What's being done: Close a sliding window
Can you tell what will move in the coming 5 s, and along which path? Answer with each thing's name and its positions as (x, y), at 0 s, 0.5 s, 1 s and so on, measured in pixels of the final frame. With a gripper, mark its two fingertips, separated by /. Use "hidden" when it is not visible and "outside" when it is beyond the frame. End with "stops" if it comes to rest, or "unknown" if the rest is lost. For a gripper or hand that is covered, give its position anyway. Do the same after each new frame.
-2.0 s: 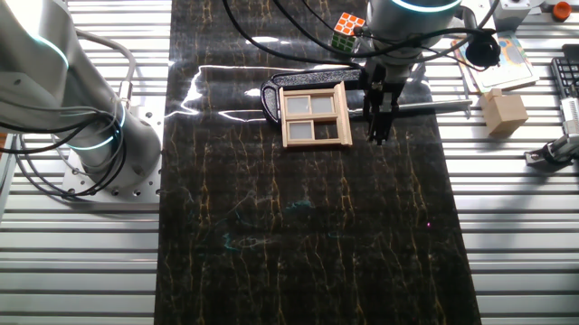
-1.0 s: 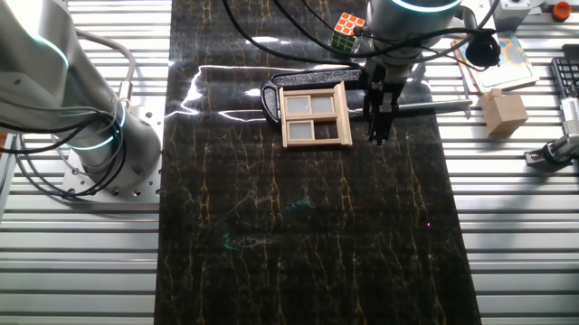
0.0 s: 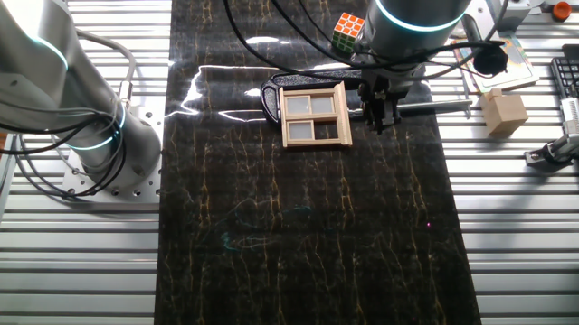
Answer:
gripper: (366, 107)/(371, 129) (368, 117)/(369, 119) (368, 118)/(368, 118) (368, 118)/(368, 118) (367, 118)/(367, 118) (366, 118)/(366, 118) (366, 119)/(366, 119) (365, 119)/(365, 119) (365, 118)/(365, 118) (364, 118)/(364, 118) (350, 105)/(350, 105)

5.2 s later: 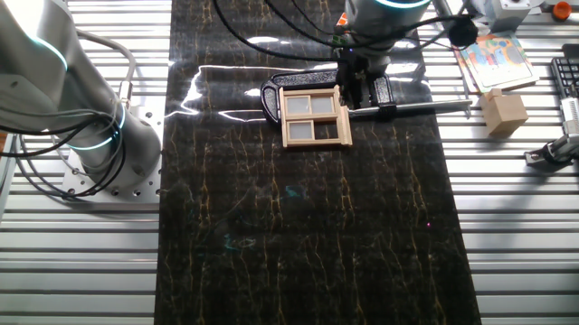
gripper: (345, 103)/(345, 103) (344, 104)/(344, 104) (344, 104)/(344, 104) (343, 104)/(343, 104) (343, 104)/(343, 104) (343, 104)/(343, 104) (343, 104)/(343, 104) (342, 104)/(342, 104) (319, 103)/(319, 103) (312, 109)/(317, 111) (305, 111)/(324, 116)

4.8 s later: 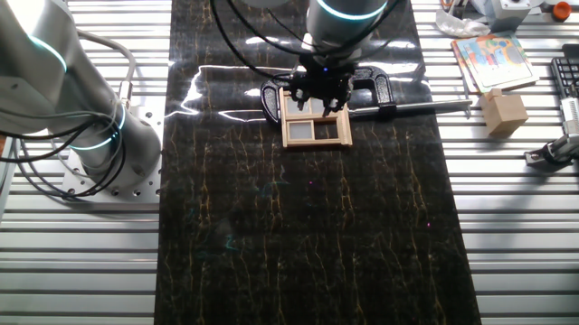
gripper: (306, 109)/(322, 114) (310, 112)/(328, 116) (313, 114)/(331, 117) (314, 114)/(332, 118) (313, 113)/(331, 117) (313, 114)/(331, 117) (310, 116)/(337, 119) (316, 126)/(343, 129) (315, 126)/(347, 129) stops

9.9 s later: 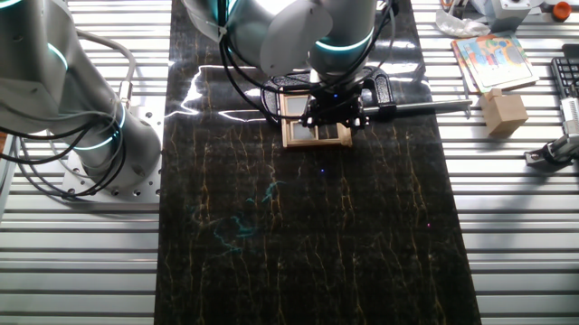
wood-framed sliding window pane: (304, 131) (311, 130) (311, 130) (312, 130) (317, 130) stops
gripper: (317, 133)/(352, 134) (323, 132)/(350, 133) (325, 132)/(351, 134) (325, 130)/(351, 133) (329, 129)/(352, 132) (336, 129)/(348, 131) (335, 129)/(351, 131) (327, 118)/(358, 122) (323, 89)/(353, 100) (326, 64)/(336, 72) (325, 47)/(325, 47)

